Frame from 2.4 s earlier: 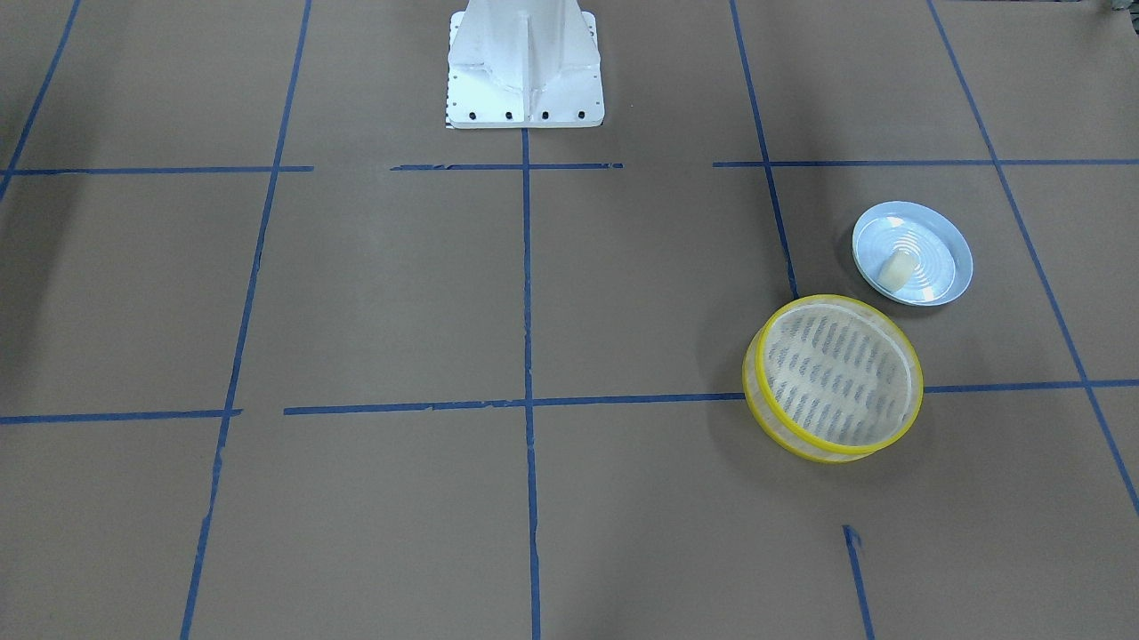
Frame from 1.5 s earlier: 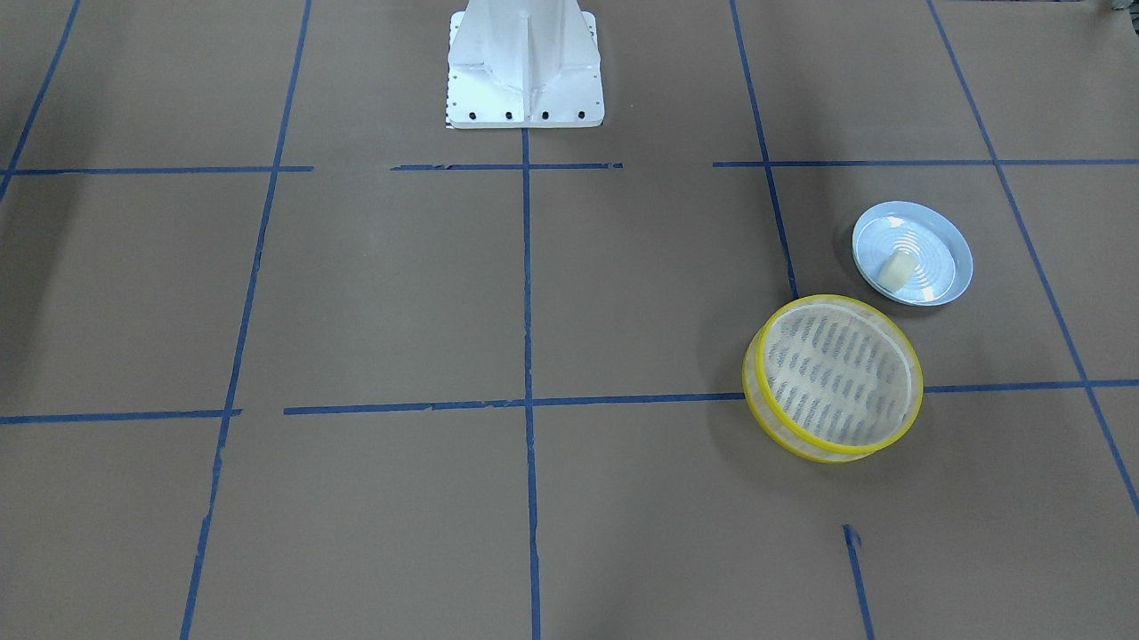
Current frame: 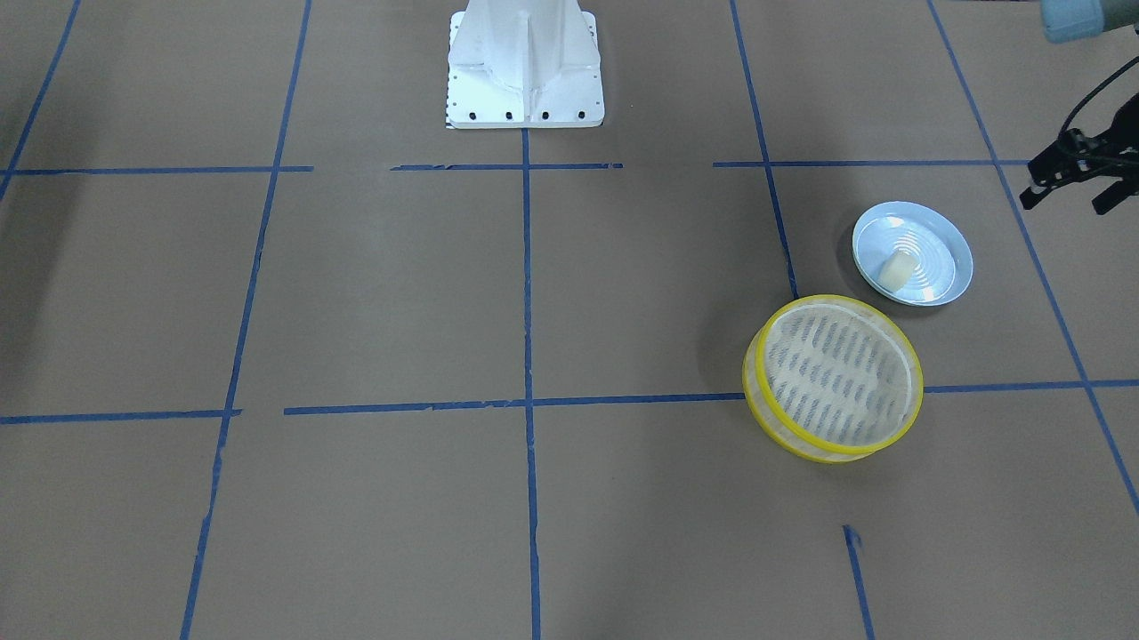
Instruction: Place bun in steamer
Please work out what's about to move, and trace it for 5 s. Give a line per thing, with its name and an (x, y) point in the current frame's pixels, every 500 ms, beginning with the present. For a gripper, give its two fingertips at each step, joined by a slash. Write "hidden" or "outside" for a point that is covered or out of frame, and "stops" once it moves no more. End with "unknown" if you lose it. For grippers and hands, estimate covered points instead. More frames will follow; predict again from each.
robot's left gripper: (1091, 210)/(1024, 205) (1012, 232)/(947, 230) (959, 251)/(899, 249) (939, 261)/(881, 258) (936, 267)/(879, 262) (937, 269)/(880, 263) (934, 274)/(881, 268) (928, 275)/(876, 269) (923, 275)/(877, 269) (908, 275)/(884, 271) (894, 267)/(890, 266)

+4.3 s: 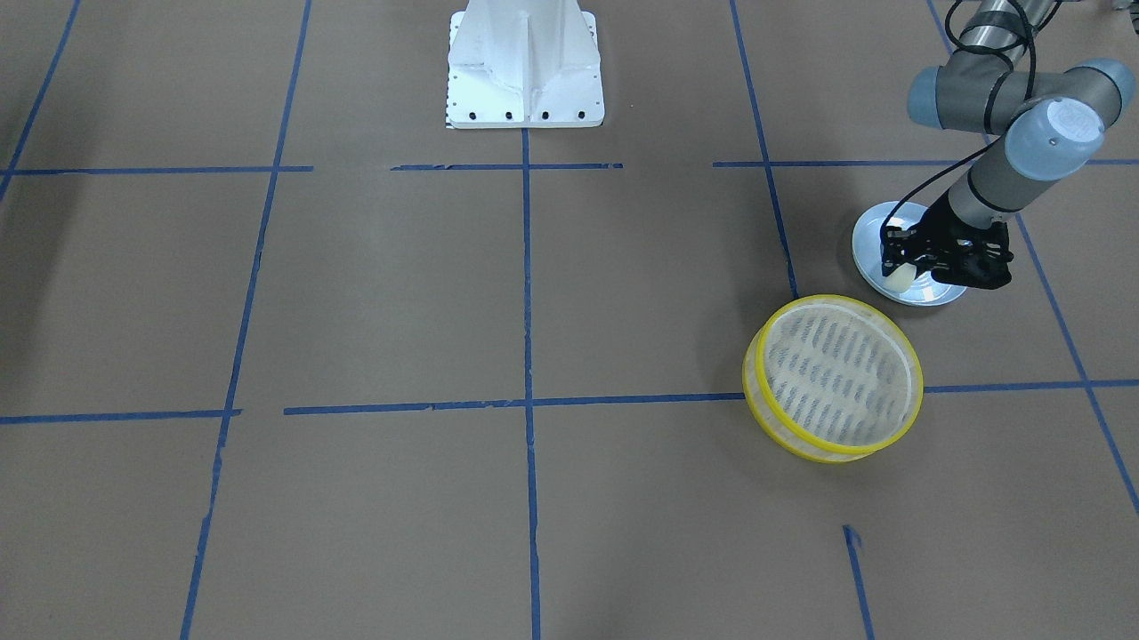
small white bun: (900, 274) (898, 265) (911, 255) (942, 251) (918, 282) (871, 334) (845, 367) (842, 372) (827, 371) stops
robot's left gripper: (916, 275)/(880, 270) (896, 270)/(890, 269) (902, 250)/(894, 248) (955, 242)/(944, 241) (917, 278)/(905, 277) (845, 341)/(835, 339) (844, 362)/(835, 361) (845, 366)/(834, 365) (840, 363)/(820, 361) (854, 361)/(807, 356) (904, 330)/(836, 317)

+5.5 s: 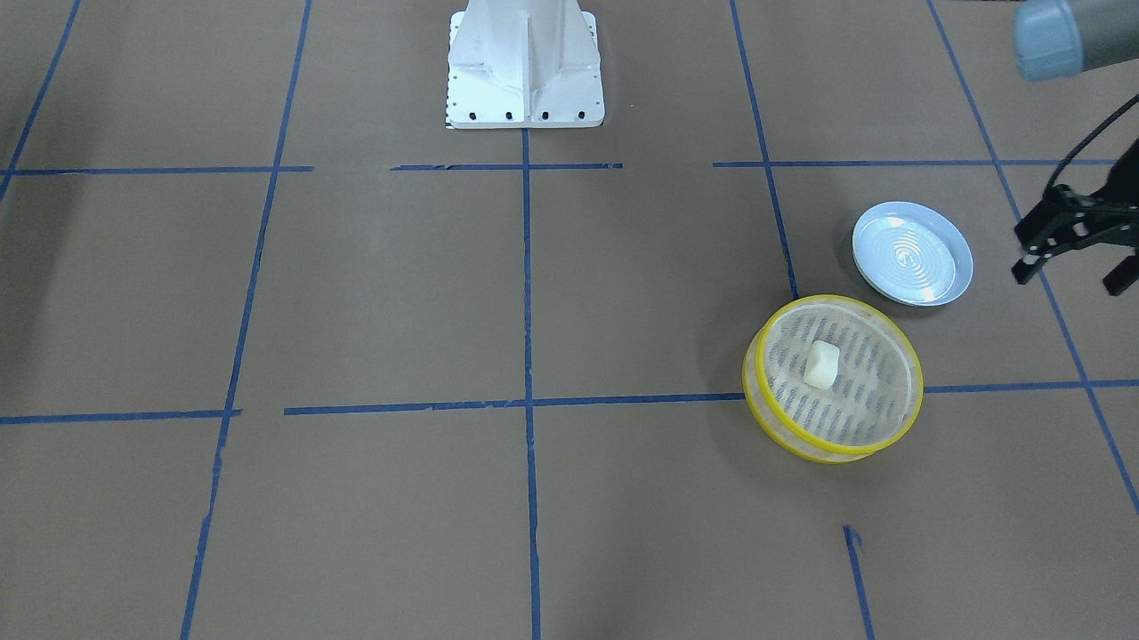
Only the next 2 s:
robot's left gripper: (1101, 292)/(1016, 281) outside outside outside outside

